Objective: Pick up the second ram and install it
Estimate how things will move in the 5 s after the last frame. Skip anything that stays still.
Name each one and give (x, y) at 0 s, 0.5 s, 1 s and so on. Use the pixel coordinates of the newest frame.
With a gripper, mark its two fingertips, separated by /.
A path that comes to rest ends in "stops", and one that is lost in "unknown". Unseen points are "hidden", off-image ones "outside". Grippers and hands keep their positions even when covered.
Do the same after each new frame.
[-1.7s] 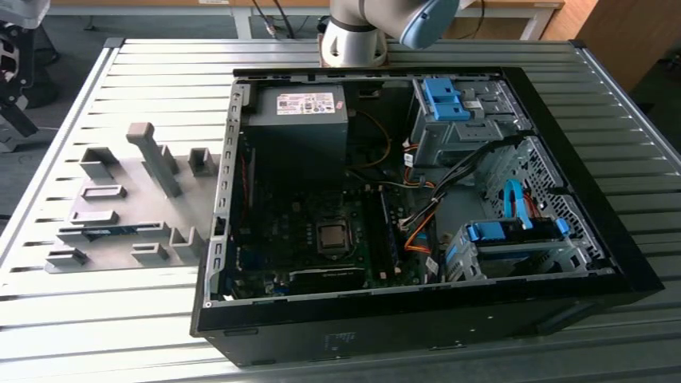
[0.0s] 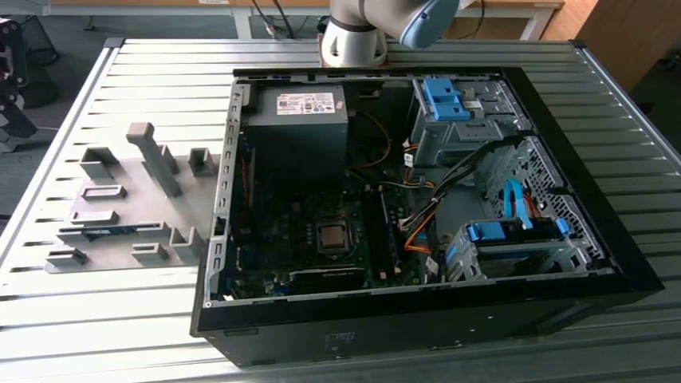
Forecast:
gripper: (31, 137)/(30, 138) (31, 138)/(30, 139) (31, 140)/(31, 140) (32, 139)/(31, 142) (37, 134)/(29, 149) (42, 133)/(31, 152) (47, 138)/(36, 156) (48, 139)/(37, 158) (50, 141)/(40, 160) (55, 145)/(44, 163) (59, 150)/(49, 168)

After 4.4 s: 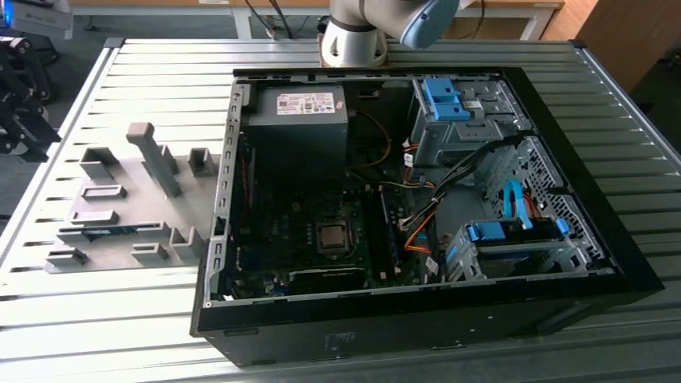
gripper: (54, 144)/(43, 162) (59, 149)/(48, 167) (61, 152)/(51, 170) (61, 152)/(51, 171) (61, 152)/(52, 171) (61, 153)/(52, 171) (62, 153)/(52, 171) (64, 155)/(55, 173) (68, 159)/(59, 177) (72, 165)/(63, 183) (76, 171)/(67, 189)

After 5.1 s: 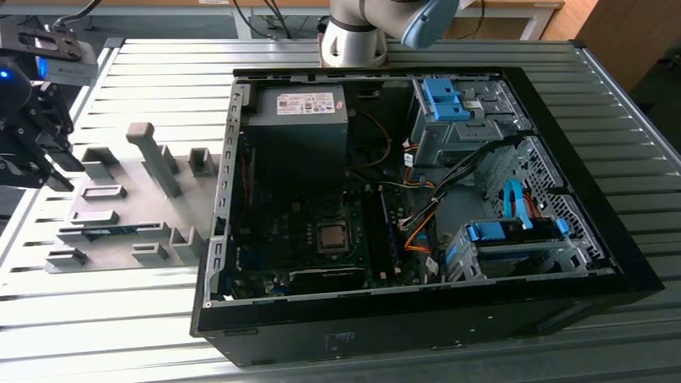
gripper: (76, 172)/(68, 190) (78, 174)/(69, 192) (78, 174)/(70, 192) (79, 175)/(70, 193) (81, 178)/(72, 196) (83, 181)/(75, 199) (83, 181)/(75, 199) (85, 186)/(77, 204) (90, 191)/(82, 208) (91, 193)/(83, 210) (94, 192)/(84, 215)

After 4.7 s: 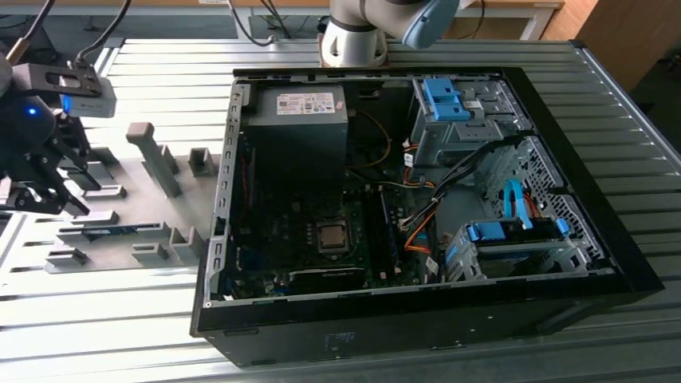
gripper: (92, 193)/(84, 211) (95, 194)/(85, 216) (97, 198)/(88, 220) (98, 200)/(88, 222) (100, 202)/(91, 224) (102, 206)/(92, 228) (104, 210)/(95, 232) (107, 214)/(98, 235) (109, 218)/(101, 239) (109, 226)/(105, 238) (110, 226)/(106, 238)

